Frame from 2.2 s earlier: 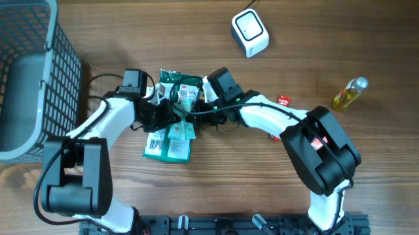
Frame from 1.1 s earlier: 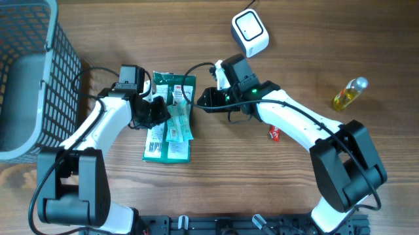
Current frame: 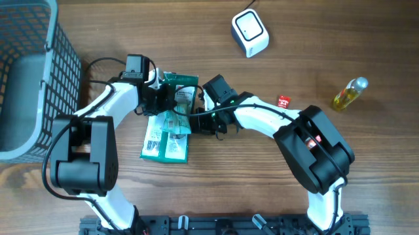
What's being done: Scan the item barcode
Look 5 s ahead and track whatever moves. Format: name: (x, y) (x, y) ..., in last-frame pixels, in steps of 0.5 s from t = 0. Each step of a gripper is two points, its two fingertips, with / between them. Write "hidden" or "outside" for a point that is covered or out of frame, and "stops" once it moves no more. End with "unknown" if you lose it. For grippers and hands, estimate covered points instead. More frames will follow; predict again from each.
small mint wipes packet: (177, 116) (175, 127) (177, 124) (178, 122) (179, 120) (178, 121) (178, 122) (183, 119) (184, 122) (181, 123) (180, 124)
robot's left gripper: (175, 105)/(175, 105) (171, 102)/(171, 102) (168, 102)/(168, 102) (165, 103)/(165, 103) (171, 99)/(171, 99) (178, 104)/(178, 104) (178, 104)/(178, 104) (176, 103)/(176, 103) (176, 103)/(176, 103) (176, 103)/(176, 102) (171, 111)/(171, 111)
robot's right gripper: (193, 131)/(193, 131) (189, 114)/(189, 114) (171, 138)/(171, 138) (187, 144)/(187, 144) (194, 127)/(194, 127) (182, 120)/(182, 120) (180, 145)/(180, 145) (183, 139)/(183, 139) (189, 121)/(189, 121) (187, 134)/(187, 134) (186, 135)/(186, 135)

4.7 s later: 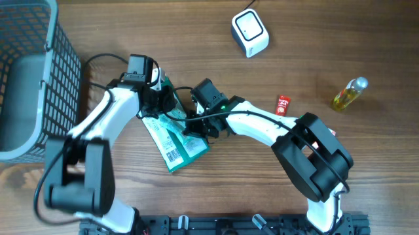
green 3M gloves package: (172, 124) (172, 124) (170, 119) (166, 119) (167, 117) (172, 115) (186, 113) stops
small mint wipes packet: (180, 124) (180, 124) (180, 121) (174, 119) (176, 119) (181, 120) (191, 125) stops
robot's left gripper: (174, 105)/(174, 105) (169, 123)/(169, 122) (168, 120)/(169, 120) (161, 115)/(166, 113) (151, 122)/(151, 122) (167, 110)/(167, 110) (179, 117)/(179, 117) (183, 119)/(183, 119) (181, 123)/(182, 123) stops
robot's right gripper: (186, 135)/(187, 135) (186, 135)/(186, 135) (190, 138)/(192, 138) (208, 116)/(213, 116) (207, 109)/(213, 109) (205, 109)/(220, 110) (199, 114)/(213, 115) (195, 111)/(212, 111) (196, 113)/(211, 114) (195, 117)/(200, 118) (196, 117)/(199, 118)

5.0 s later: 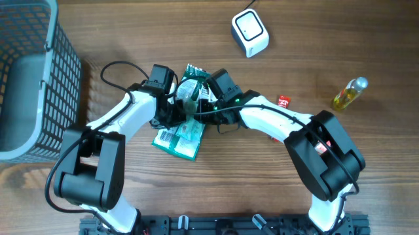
small mint wipes packet: (191, 122) (192, 123) (193, 122) (193, 121) (194, 121) (196, 122) (210, 77) (227, 33) (239, 25) (250, 21) (252, 54)
robot's left gripper: (180, 122)/(180, 122) (179, 111)/(179, 111) (183, 116)/(183, 116) (177, 114)/(177, 114) (169, 114)/(169, 114) (141, 114)/(169, 105) stops
robot's right gripper: (196, 117)/(199, 118) (193, 118)/(202, 118) (196, 116)/(203, 117) (200, 116)/(201, 116) (200, 117)/(201, 117) (201, 117)/(201, 117) (213, 81)/(214, 81) (239, 15)/(240, 14) (246, 12)/(247, 11) (245, 21)/(246, 21) (250, 27)/(251, 26)

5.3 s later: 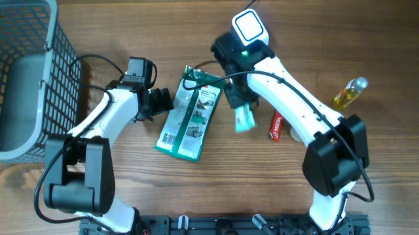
green 3M gloves package: (191, 114) (191, 114) (191, 114) (191, 114) (191, 114) (191, 114) (191, 114) (191, 114) (193, 114) (198, 115) (205, 114)
small mint wipes packet: (244, 114) (261, 133) (264, 132) (265, 134) (272, 141) (278, 146) stops
robot's left gripper: (141, 114)/(169, 104) (141, 114)/(169, 104) (141, 114)/(168, 104) (141, 114)/(169, 104) (141, 114)/(168, 104) (141, 114)/(169, 104) (141, 114)/(169, 104) (155, 110)/(163, 106) (160, 105)/(160, 105) (178, 120)/(178, 120) (189, 125)/(189, 125)
robot's right gripper: (244, 103)/(245, 103) (264, 127)/(271, 126) (245, 109)/(268, 111) (223, 108)/(246, 109) (226, 136)/(248, 135) (232, 130)/(254, 131) (196, 127)/(217, 128) (195, 128)/(218, 128) (197, 127)/(220, 127) (203, 124)/(225, 126) (204, 121)/(223, 124)

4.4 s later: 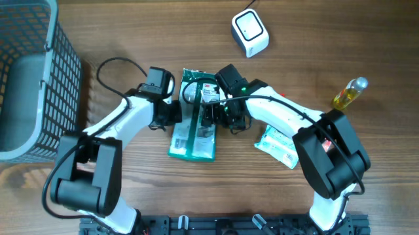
green 3M gloves package: (197, 115) (204, 114) (205, 115) (205, 115) (207, 115) stops
robot's left gripper: (175, 118)/(175, 118) (188, 125)/(188, 125) (179, 127)/(180, 127) (187, 118)/(187, 118) (191, 124)/(191, 124) (191, 123)/(191, 123) (182, 118)/(183, 118) (130, 108)/(157, 95) stops
robot's right gripper: (202, 124)/(224, 126) (204, 121)/(223, 124) (205, 121)/(223, 124) (205, 121)/(223, 124) (205, 121)/(222, 124) (207, 126)/(213, 128) (210, 129)/(210, 129) stops

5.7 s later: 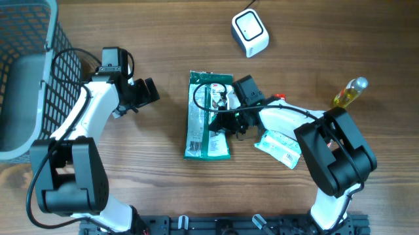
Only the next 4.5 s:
green 3M gloves package: (209, 116) (209, 116) (209, 116) (209, 116) (212, 117) (220, 105) (228, 69) (238, 19) (245, 10) (244, 16)
robot's right gripper: (210, 129)/(210, 129) (210, 129)/(210, 129) (210, 129)/(210, 129) (210, 129)/(210, 129) (210, 129)/(210, 129) (221, 119)/(221, 119) (232, 89)/(232, 89) (240, 20)/(241, 20) (241, 8)/(241, 8) (231, 21)/(231, 21)

